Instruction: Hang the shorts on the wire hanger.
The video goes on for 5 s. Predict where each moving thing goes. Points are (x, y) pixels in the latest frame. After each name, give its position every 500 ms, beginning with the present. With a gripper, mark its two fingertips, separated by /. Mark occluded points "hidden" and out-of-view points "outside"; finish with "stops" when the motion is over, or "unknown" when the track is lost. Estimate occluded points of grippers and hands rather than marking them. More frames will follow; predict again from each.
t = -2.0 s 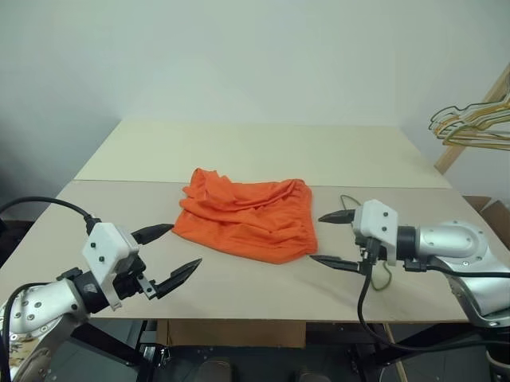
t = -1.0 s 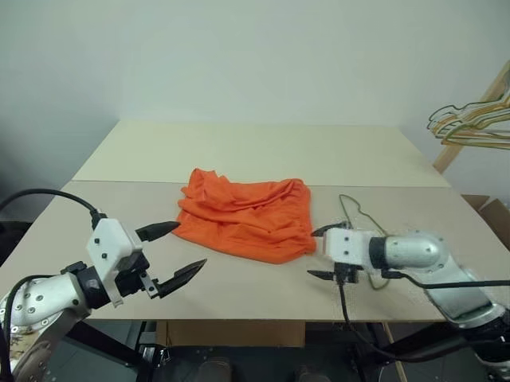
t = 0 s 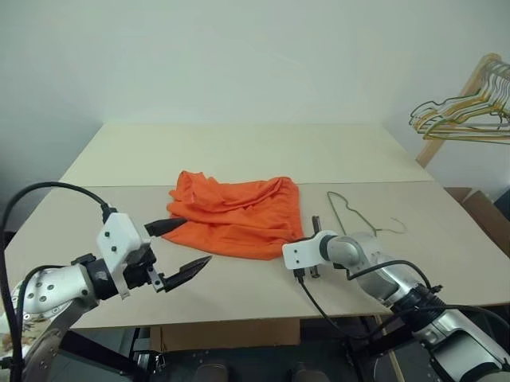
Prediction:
orange shorts: (236, 216) (239, 226) (239, 228) (236, 227) (225, 220) (225, 87) (249, 146) (231, 207) (230, 237) (229, 250) (228, 256)
green wire hanger: (359, 233) (357, 232) (354, 230) (349, 228) (349, 228) (351, 226) (335, 221) (336, 223) (340, 225) stops
left gripper: (188, 220)/(212, 255) (183, 234)/(196, 268) (185, 234)/(191, 258) (180, 228)/(182, 235) (174, 189)/(174, 193) (154, 53)/(158, 61) (181, 133)/(183, 137) (171, 243)/(171, 247) (178, 309)/(178, 313) (182, 254)/(187, 285) (206, 194)/(220, 236)
right gripper: (292, 244)/(292, 251) (299, 251)/(301, 258) (302, 253)/(304, 260) (302, 243)/(303, 250) (294, 196)/(295, 201) (298, 46)/(299, 51) (309, 150)/(309, 155) (291, 233)/(293, 238) (305, 259)/(308, 265) (342, 240)/(332, 260) (372, 228)/(348, 247)

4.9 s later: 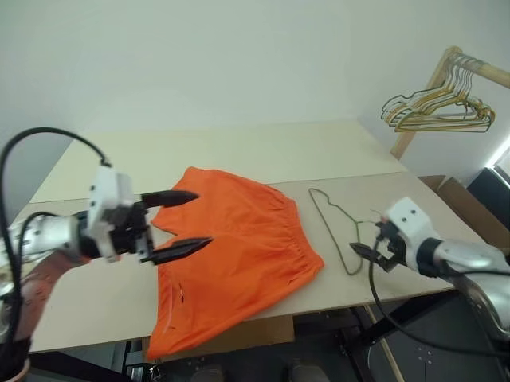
orange shorts: (229, 255) (226, 256) (226, 256) (222, 260) (216, 266) (214, 267) (215, 267) (217, 266) (224, 260) (229, 257) (232, 255)
green wire hanger: (343, 227) (342, 224) (351, 213) (347, 178) (307, 170) (283, 163) (280, 165) (272, 177) (273, 184) (293, 199) (315, 215)
left gripper: (200, 196)/(214, 239) (224, 187)/(238, 227) (226, 186)/(239, 227) (231, 174)/(244, 213) (239, 182)/(247, 213) (243, 194)/(248, 212) (243, 201)/(245, 207) (230, 204)/(231, 207) (227, 205)/(228, 209) (225, 196)/(225, 212) (221, 185)/(220, 216)
right gripper: (375, 224)/(349, 244) (363, 239)/(348, 254) (364, 240)/(356, 250) (367, 219)/(365, 224) (349, 181)/(348, 185) (336, 156)/(336, 161) (332, 160)/(331, 169) (328, 165)/(321, 195) (317, 188)/(312, 223) (328, 220)/(325, 243) (344, 252)/(342, 261)

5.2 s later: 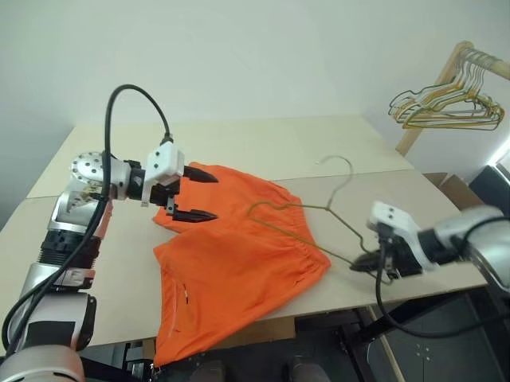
orange shorts: (233, 254) (231, 255) (228, 257) (227, 257) (226, 257) (224, 257) (220, 259) (220, 256) (219, 255) (209, 265) (206, 269)
green wire hanger: (324, 221) (364, 236) (358, 245) (348, 244) (334, 240) (320, 235) (308, 229) (301, 208) (290, 190) (258, 193) (252, 190)
left gripper: (219, 181)/(218, 217) (232, 191)/(230, 232) (234, 201)/(232, 242) (232, 204)/(230, 245) (231, 205)/(229, 247) (229, 206)/(228, 248) (229, 208)/(227, 251) (228, 204)/(226, 246) (226, 195)/(222, 237) (222, 173)/(212, 212) (215, 178)/(211, 211)
right gripper: (351, 264)/(349, 268) (367, 279)/(367, 283) (366, 294)/(366, 298) (358, 293)/(358, 296) (342, 286)/(342, 289) (326, 278)/(326, 281) (311, 267)/(312, 271) (313, 244)/(314, 247) (314, 223)/(314, 226) (292, 214)/(291, 218) (292, 215)/(291, 219)

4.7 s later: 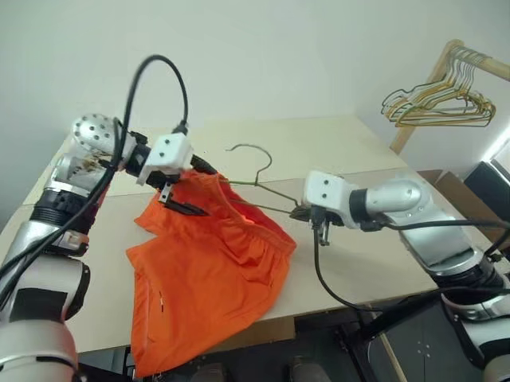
orange shorts: (207, 267) (206, 270) (206, 271) (205, 271) (204, 273) (204, 276) (203, 277) (205, 276) (227, 278) (247, 279) (251, 278)
green wire hanger: (251, 192) (252, 189) (249, 193) (250, 191) (253, 189) (256, 189) (256, 187) (254, 186) (246, 196) (239, 215) (237, 227)
left gripper: (218, 174)/(209, 214) (212, 181)/(213, 208) (211, 197)/(213, 201) (211, 199)/(213, 203) (213, 200)/(214, 204) (215, 200)/(217, 204) (215, 200)/(216, 204) (212, 200)/(214, 204) (209, 211)/(211, 215) (204, 228)/(206, 232) (201, 236)/(202, 241)
right gripper: (290, 213)/(289, 216) (293, 216)/(292, 220) (295, 214)/(293, 222) (358, 204)/(343, 222) (361, 227)/(341, 248) (304, 263)/(289, 279) (280, 271)/(267, 284) (274, 273)/(267, 280) (296, 265)/(294, 268) (320, 255)/(318, 259) (325, 250)/(323, 254)

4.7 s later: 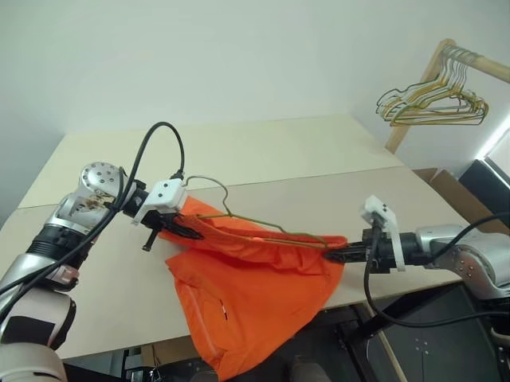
orange shorts: (251, 279) (252, 277) (252, 276) (247, 275) (245, 276) (246, 276) (249, 275) (253, 275) (259, 272) (265, 269) (268, 264)
green wire hanger: (237, 223) (237, 229) (238, 235) (241, 240) (241, 233) (245, 231) (249, 228) (255, 225) (265, 222) (275, 220) (278, 211)
left gripper: (202, 234)/(203, 238) (200, 238)/(202, 242) (199, 242)/(201, 247) (204, 244)/(206, 248) (206, 238)/(207, 242) (210, 236)/(212, 240) (208, 223)/(206, 238) (206, 208)/(199, 237) (198, 217)/(195, 234) (190, 226)/(191, 231) (201, 212)/(200, 226)
right gripper: (324, 252)/(323, 256) (325, 248)/(323, 252) (326, 244)/(324, 248) (316, 236)/(316, 253) (309, 182)/(300, 214) (246, 214)/(238, 237) (247, 217)/(244, 228) (252, 220)/(250, 225) (261, 218)/(260, 222) (271, 216)/(269, 220) (274, 207)/(272, 211)

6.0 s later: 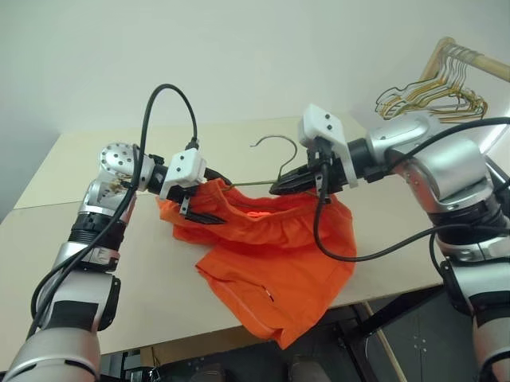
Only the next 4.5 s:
orange shorts: (267, 255) (267, 256) (267, 258) (266, 261) (265, 262) (266, 262) (271, 262) (289, 269) (343, 254) (422, 215)
green wire hanger: (277, 191) (277, 195) (276, 202) (273, 211) (273, 212) (275, 210) (283, 203) (327, 209) (415, 202) (507, 169)
left gripper: (233, 185)/(226, 222) (228, 198)/(226, 215) (224, 208)/(226, 212) (223, 215)/(224, 219) (224, 216)/(226, 220) (224, 211)/(227, 221) (222, 187)/(233, 219) (242, 156)/(253, 190) (270, 126)/(295, 155) (277, 129)/(304, 153)
right gripper: (270, 188)/(269, 192) (271, 193)/(270, 197) (283, 193)/(280, 205) (337, 186)/(328, 217) (329, 213)/(324, 243) (314, 222)/(309, 238) (317, 238)/(314, 244) (345, 257)/(341, 262) (408, 254)/(405, 258) (476, 220)/(473, 225)

